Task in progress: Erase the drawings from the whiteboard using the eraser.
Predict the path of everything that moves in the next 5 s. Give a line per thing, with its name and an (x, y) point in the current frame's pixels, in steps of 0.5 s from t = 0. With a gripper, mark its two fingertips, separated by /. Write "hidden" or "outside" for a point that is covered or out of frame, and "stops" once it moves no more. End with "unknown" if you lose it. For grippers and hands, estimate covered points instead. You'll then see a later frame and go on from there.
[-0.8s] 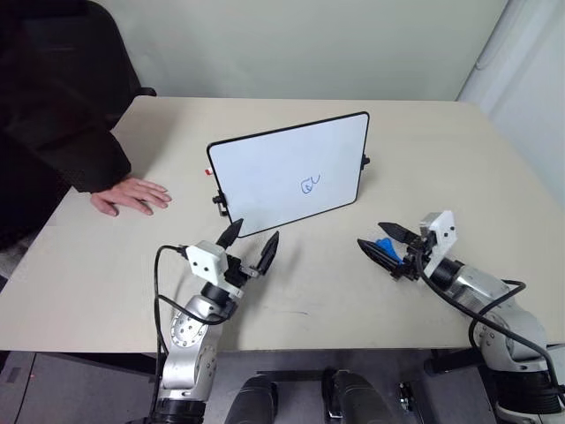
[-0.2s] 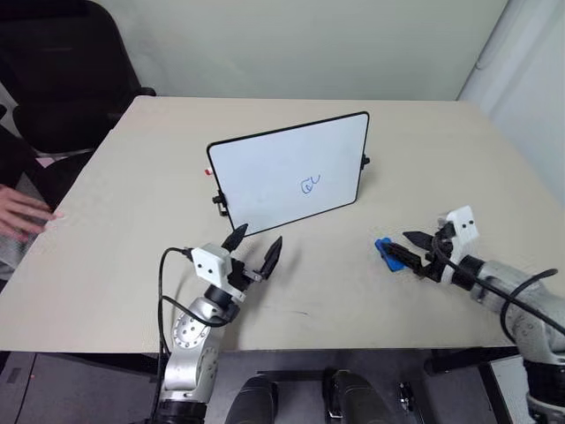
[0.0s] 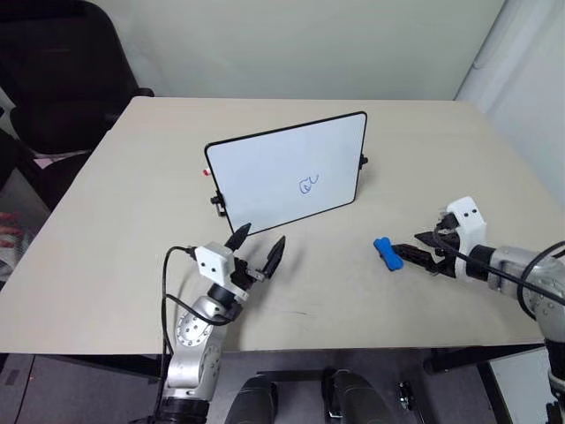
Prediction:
blue bone-shaped eraser: (389, 254) (389, 254) (388, 250) (354, 229) (322, 204) (302, 199) (283, 195) (286, 192) (296, 189) (282, 194) (284, 192)
left gripper: (251, 223)/(285, 235) (251, 227)/(284, 238) (252, 226)/(286, 238) (255, 228)/(288, 240) (254, 231)/(287, 242) (251, 234)/(284, 246) stops
right gripper: (391, 246)/(414, 235) (376, 259)/(398, 249) (382, 254)/(393, 249) (350, 233)/(360, 229) (319, 209)/(328, 204) (299, 205)/(308, 199) (281, 200)/(290, 194) (284, 197)/(293, 191) (293, 193)/(303, 186) (279, 198)/(288, 192) (281, 197)/(290, 190)

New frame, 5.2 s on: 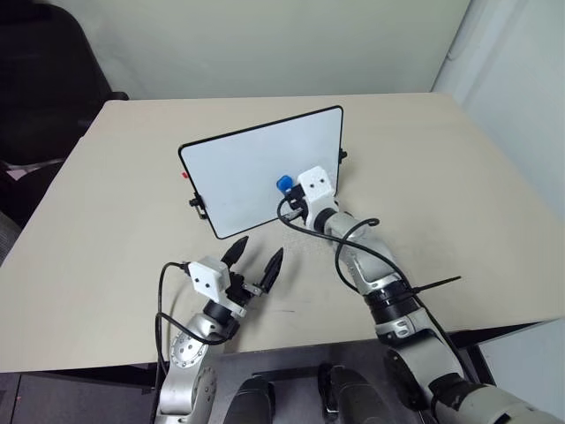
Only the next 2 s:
blue bone-shaped eraser: (290, 190) (316, 180) (339, 190) (358, 220) (377, 249)
left gripper: (248, 236)/(282, 247) (249, 236)/(283, 247) (252, 235)/(285, 247) (257, 236)/(290, 247) (262, 236)/(294, 248)
right gripper: (286, 194)/(296, 187) (313, 184)/(323, 178) (335, 189)/(348, 182) (352, 206)/(374, 196) (369, 223)/(400, 210)

